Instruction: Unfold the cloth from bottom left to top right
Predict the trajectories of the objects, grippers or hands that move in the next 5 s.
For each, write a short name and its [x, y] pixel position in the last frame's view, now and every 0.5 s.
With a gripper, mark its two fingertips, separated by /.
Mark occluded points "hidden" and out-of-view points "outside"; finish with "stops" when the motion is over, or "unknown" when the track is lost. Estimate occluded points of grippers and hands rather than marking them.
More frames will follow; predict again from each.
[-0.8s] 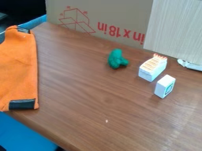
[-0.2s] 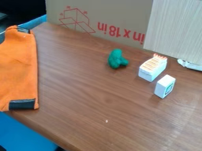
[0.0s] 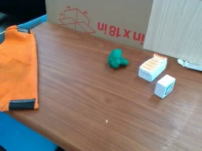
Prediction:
orange cloth with black strips: [17, 69] [17, 69] [16, 69] [15, 69] [15, 70] [16, 70] [17, 69] [19, 66] [29, 64] [41, 64] [48, 63]
black robot gripper: outside outside outside outside outside outside [7, 33]/[9, 33] [24, 15]/[29, 16] [44, 10]/[51, 11] [66, 9]/[72, 10] [79, 8]/[85, 9]

